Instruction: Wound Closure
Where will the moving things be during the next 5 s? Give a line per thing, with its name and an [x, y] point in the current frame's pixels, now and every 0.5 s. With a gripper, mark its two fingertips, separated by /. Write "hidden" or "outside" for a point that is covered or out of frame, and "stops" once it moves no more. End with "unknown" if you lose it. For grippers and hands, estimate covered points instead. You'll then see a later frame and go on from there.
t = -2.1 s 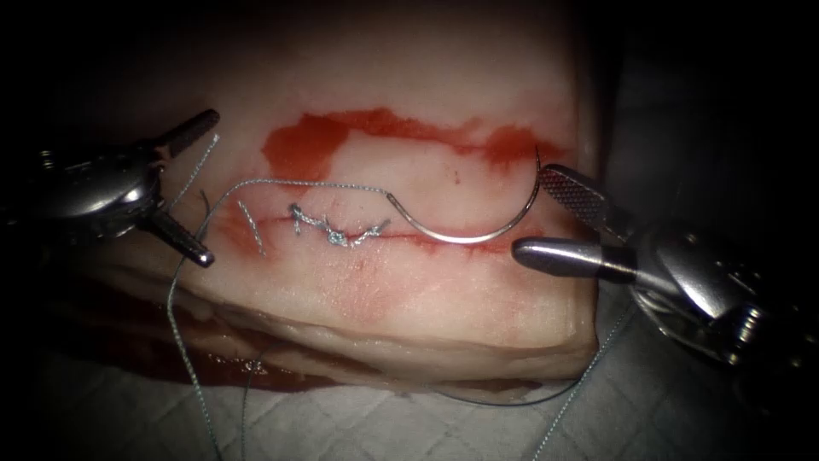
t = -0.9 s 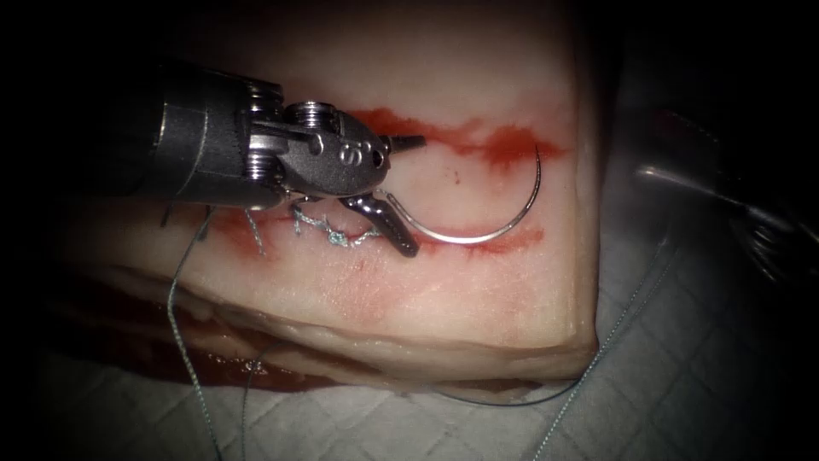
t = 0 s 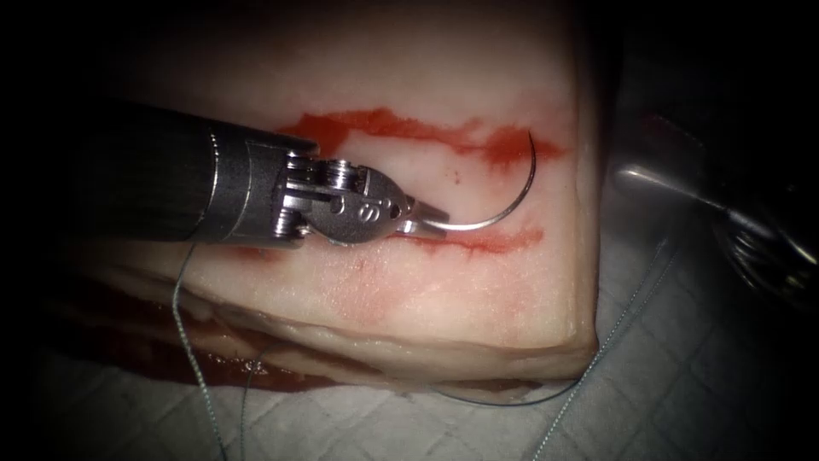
curved suture needle: [471, 206] [476, 205] [465, 284] [454, 362] [461, 358] [463, 351] [460, 339] [504, 284] [510, 259] [463, 258] [422, 267]
blue-green suture thread: [192, 273] [186, 224] [182, 205] [179, 186] [187, 178] [189, 166] [182, 148] [211, 130] [270, 211] [261, 230] [241, 230]
left gripper: [448, 216]/[444, 234] [438, 202]/[430, 215] [426, 265]/[422, 275] [413, 328]/[413, 336] [422, 323]/[422, 332] [431, 313]/[430, 322] [439, 296]/[435, 303] [398, 226]/[403, 290] [377, 259]/[376, 278] [414, 298]/[411, 306] [423, 303]/[420, 311]
right gripper: [648, 120]/[619, 172] [645, 120]/[617, 172] [598, 204]/[589, 257] [550, 288]/[561, 343] [515, 295]/[531, 312] [483, 309]/[499, 305] [455, 334]/[462, 333] [485, 290]/[489, 292] [485, 217]/[489, 237] [439, 200]/[444, 225] [404, 208]/[404, 232]

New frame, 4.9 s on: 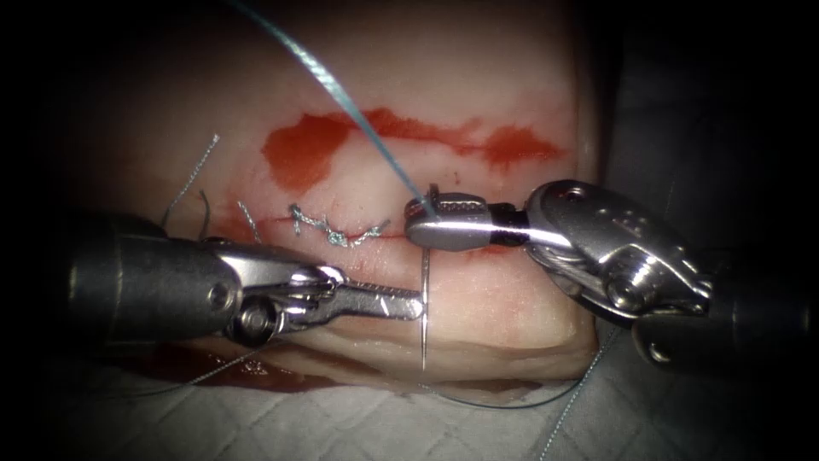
curved suture needle: [427, 266] [401, 271] [367, 238] [390, 274] [398, 266] [411, 271] [477, 195] [470, 155] [429, 149] [426, 150] [500, 131]
blue-green suture thread: [243, 230] [230, 230] [243, 218] [256, 218] [250, 218] [243, 218] [284, 222] [272, 224] [250, 224] [258, 220] [301, 205]
left gripper: [422, 305]/[420, 312] [426, 298]/[422, 303] [393, 289]/[390, 303] [412, 329]/[408, 344] [420, 333]/[417, 350] [404, 291]/[408, 352] [389, 263]/[390, 288] [398, 255]/[399, 265] [413, 257]/[415, 266] stops
right gripper: [408, 209]/[409, 232] [385, 207]/[383, 233] [403, 166]/[386, 255] [409, 132]/[377, 224] [390, 149]/[375, 191] [385, 160]/[377, 183] [474, 94]/[462, 119] [461, 77]/[450, 99] [409, 88]/[402, 109] [419, 79]/[410, 102] [514, 36]/[502, 59]

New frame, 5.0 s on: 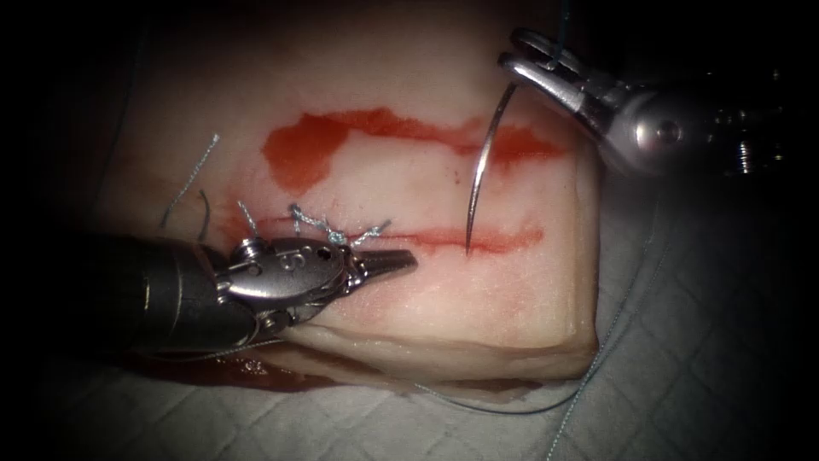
curved suture needle: [500, 131] [502, 131] [421, 147] [404, 164] [401, 169] [398, 173] [395, 178] [392, 184] [388, 188] stops
blue-green suture thread: [301, 205] [275, 218] [243, 224] [234, 235] [229, 243] [224, 250] [219, 261] [215, 273] [210, 282] stops
right gripper: [514, 36]/[502, 59] [490, 61]/[482, 83] [394, 91]/[389, 111] [374, 113]/[371, 133] [368, 122]/[365, 142] [361, 132]/[360, 151] [354, 140]/[353, 159] [346, 147]/[346, 168] [339, 154]/[339, 174] [329, 155]/[331, 174] [331, 159]/[332, 178]

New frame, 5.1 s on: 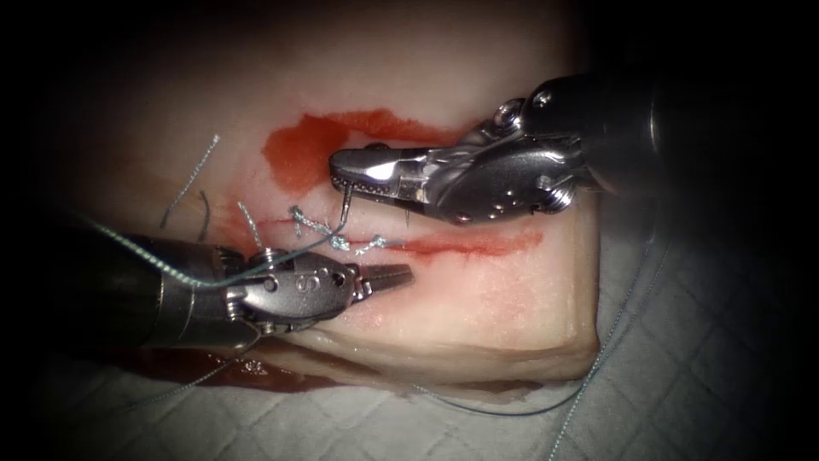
curved suture needle: [383, 190] [378, 206] [383, 204] [391, 196] [395, 196] [397, 196] [400, 200] [401, 207] [401, 212] [406, 225] [407, 227]
blue-green suture thread: [207, 288] [203, 304] [209, 296] [217, 274] [223, 254] [232, 235] [239, 226] [247, 220] [255, 216] [265, 213] [273, 207]
left gripper: [411, 269]/[413, 278] [409, 268]/[411, 278] [408, 270]/[410, 280] [406, 275]/[408, 284] [404, 280]/[407, 289] [404, 284]/[407, 295] [404, 285]/[406, 295] [397, 280]/[403, 300] [372, 251]/[395, 324] [364, 230]/[366, 334] [379, 220]/[353, 318]
right gripper: [331, 160]/[333, 179] [326, 184]/[328, 202] [331, 179]/[333, 197] [342, 160]/[342, 180] [349, 149]/[349, 168] [359, 135]/[357, 154] [366, 127]/[361, 147] [374, 128]/[370, 150] [379, 135]/[375, 155] [387, 146]/[382, 165] [395, 148]/[390, 164]

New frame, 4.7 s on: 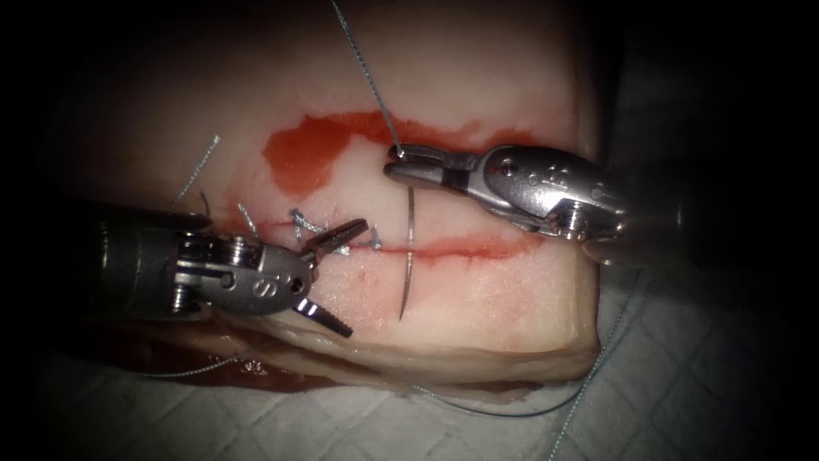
curved suture needle: [408, 232] [407, 224] [408, 219] [409, 219] [403, 240] [367, 266] [314, 239] [256, 165] [216, 77] [314, 149] [333, 161]
blue-green suture thread: [269, 211] [275, 205] [275, 205] [271, 203] [265, 205] [258, 225] [259, 240] [266, 243] [289, 239] [321, 222] [326, 210]
left gripper: [365, 224]/[349, 334] [388, 218]/[356, 307] [420, 233]/[398, 293] [422, 255]/[413, 286] [422, 275]/[421, 295] [382, 255]/[382, 269] [313, 187]/[317, 199] [232, 99]/[244, 113] [174, 46]/[183, 62] [323, 173]/[324, 199] [347, 196]/[347, 222]
right gripper: [390, 151]/[385, 170] [398, 146]/[393, 160] [401, 141]/[395, 156] [410, 141]/[391, 181] [429, 136]/[398, 188] [434, 129]/[401, 187] [383, 184]/[366, 224] [322, 270]/[323, 289] [354, 266]/[352, 323] [497, 102]/[466, 167] [570, 78]/[552, 102]

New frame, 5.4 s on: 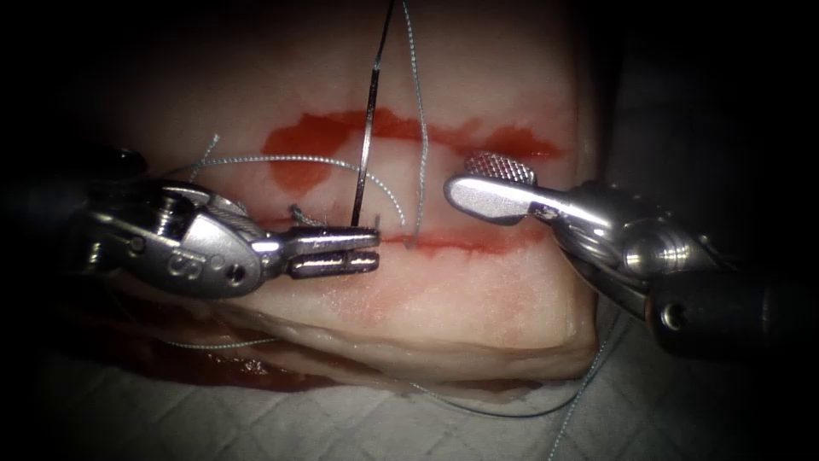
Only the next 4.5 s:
curved suture needle: [358, 192] [393, 221] [415, 240] [417, 243] [417, 242] [417, 240] [420, 237] [435, 233] [475, 199] [474, 156]
blue-green suture thread: [326, 205] [334, 206] [340, 208] [342, 209] [342, 209] [342, 209] [344, 209] [358, 209] [369, 206] [379, 208]
left gripper: [379, 237]/[377, 261] [410, 279]/[408, 302] [431, 306]/[428, 329] [434, 310]/[431, 333] [434, 308]/[431, 332] [433, 304]/[430, 328] [420, 279]/[421, 327] [354, 166]/[374, 336] [342, 196]/[359, 293] [397, 254]/[399, 280]
right gripper: [468, 161]/[448, 191] [444, 166]/[424, 196] [420, 167]/[406, 197] [407, 170]/[400, 205] [402, 177]/[396, 213] [396, 176]/[393, 197] [398, 172]/[398, 183] [431, 160]/[427, 177] [480, 126]/[472, 144] [495, 92]/[482, 113]

